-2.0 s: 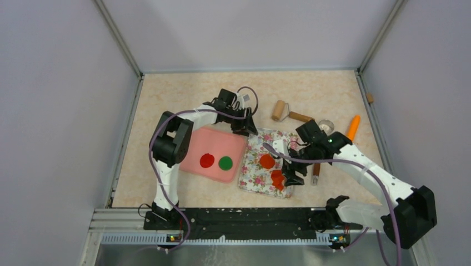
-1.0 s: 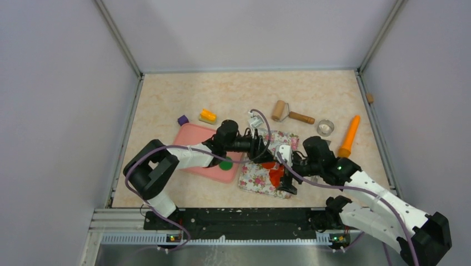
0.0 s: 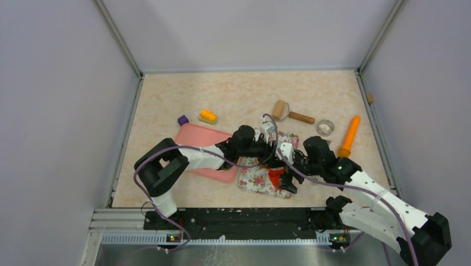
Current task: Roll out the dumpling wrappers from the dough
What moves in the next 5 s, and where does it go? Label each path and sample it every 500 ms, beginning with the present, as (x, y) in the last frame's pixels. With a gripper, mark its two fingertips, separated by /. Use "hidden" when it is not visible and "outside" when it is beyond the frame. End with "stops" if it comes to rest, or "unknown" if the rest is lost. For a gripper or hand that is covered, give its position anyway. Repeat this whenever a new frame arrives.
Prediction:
robot's left gripper: (281, 159)/(287, 164) (280, 165)/(287, 170) (267, 152)/(273, 157) (241, 141)/(250, 143) (238, 145)/(247, 146) (239, 143)/(248, 143) (238, 142)/(247, 142) (238, 141)/(247, 141) (238, 141)/(247, 141) (236, 140)/(245, 141) (234, 140)/(244, 140)
robot's right gripper: (277, 186)/(282, 166) (279, 186)/(283, 164) (279, 181)/(283, 157) (277, 170)/(279, 160) (268, 168)/(270, 157) (271, 172)/(272, 162) (275, 171)/(275, 166) (281, 177)/(281, 174) (278, 179)/(278, 171) (278, 180)/(274, 167) (280, 179)/(278, 174)

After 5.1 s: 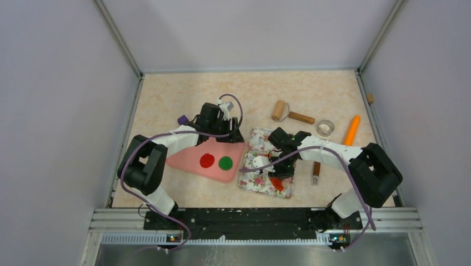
metal scraper with wooden handle: (318, 161) (318, 161) (318, 161) (318, 161) (318, 161) (319, 159) (319, 153) (320, 147) (310, 141) (297, 132) hidden
robot's left gripper: (234, 140)/(244, 140) (234, 139)/(244, 140) (234, 139)/(244, 140) (233, 141)/(243, 142) (232, 126)/(242, 130) (231, 127)/(241, 131) (228, 128)/(238, 131) (228, 124)/(238, 128) (254, 99)/(262, 103) (264, 109)/(270, 108) (266, 117)/(270, 116)
robot's right gripper: (280, 179)/(279, 175) (285, 187)/(283, 184) (282, 188)/(278, 178) (284, 176)/(282, 161) (312, 152)/(323, 143) (313, 162)/(327, 155) (312, 160)/(323, 158) (321, 155)/(323, 154) (314, 145)/(315, 144) (293, 128)/(294, 127) (287, 122)/(287, 121)

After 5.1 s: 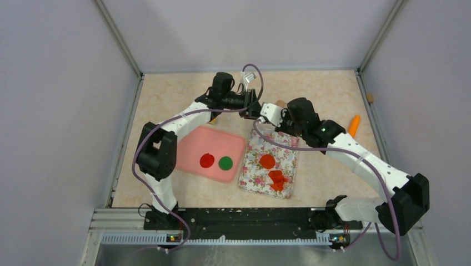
metal scraper with wooden handle: hidden hidden (271, 122) (271, 122) (272, 122) (276, 133) (278, 142) (278, 144) stops
robot's left gripper: (267, 118)/(269, 118) (265, 120)/(265, 120) (254, 120)/(254, 120) (253, 119)/(253, 119) (253, 123)/(253, 120) (246, 111)/(249, 125) (277, 139)/(273, 154) (280, 144)/(279, 148) (280, 145)/(281, 149) stops
robot's right gripper: (286, 121)/(286, 120) (281, 125)/(286, 116) (291, 128)/(302, 122) (284, 133)/(287, 134) (286, 132)/(287, 133) (288, 142)/(290, 143) (286, 150)/(288, 151) (285, 150)/(286, 151) (284, 142)/(289, 145) stops

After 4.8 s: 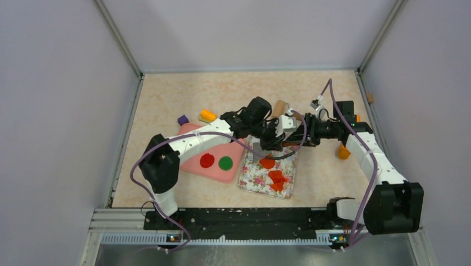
metal scraper with wooden handle: (278, 146) (279, 147) (279, 148) (279, 149) (294, 141) (302, 147) (301, 147) (299, 146) (297, 146) (297, 149) (296, 150)
robot's left gripper: (283, 146)/(283, 150) (282, 148)/(282, 152) (283, 149)/(283, 153) (283, 150)/(284, 153) (258, 137)/(263, 146) (241, 149)/(248, 151) (246, 145)/(246, 145) stops
robot's right gripper: (287, 140)/(291, 142) (286, 142)/(290, 145) (286, 143)/(290, 145) (287, 146)/(289, 147) (302, 138)/(303, 140) (310, 143)/(312, 144) (309, 145)/(310, 145) (305, 142)/(307, 142) (305, 144)/(307, 145) (306, 147)/(308, 147) (305, 149)/(307, 149)

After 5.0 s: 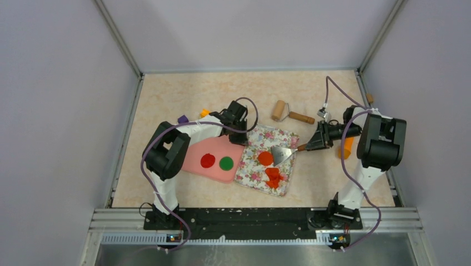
metal scraper with wooden handle: (296, 150) (291, 151) (292, 148) (293, 148) (294, 148) (293, 143) (291, 142) (290, 142) (288, 143) (286, 143) (284, 144)
robot's left gripper: (246, 144)/(246, 144) (246, 144)/(246, 144) (246, 144)/(247, 144) (246, 143)/(247, 143) (246, 143)/(247, 143) (247, 143)/(247, 143) (247, 143)/(247, 143) (246, 143)/(247, 143) (242, 135)/(244, 135) (238, 129)/(244, 131) (237, 130)/(243, 131)
robot's right gripper: (305, 149)/(306, 150) (300, 150)/(302, 151) (301, 148)/(302, 149) (302, 146)/(303, 147) (304, 147)/(305, 148) (303, 140)/(304, 142) (300, 140)/(301, 142) stops

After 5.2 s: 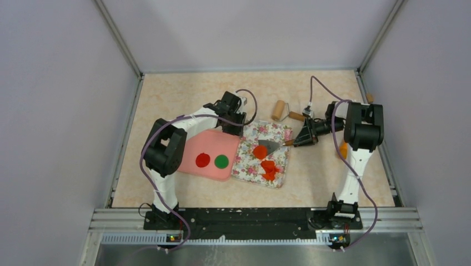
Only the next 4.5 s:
robot's left gripper: (236, 134)/(242, 135) (235, 137)/(241, 138) (235, 138)/(241, 139) (235, 137)/(241, 138) (246, 131)/(253, 136) (283, 136)/(285, 146) (287, 140)/(288, 147) stops

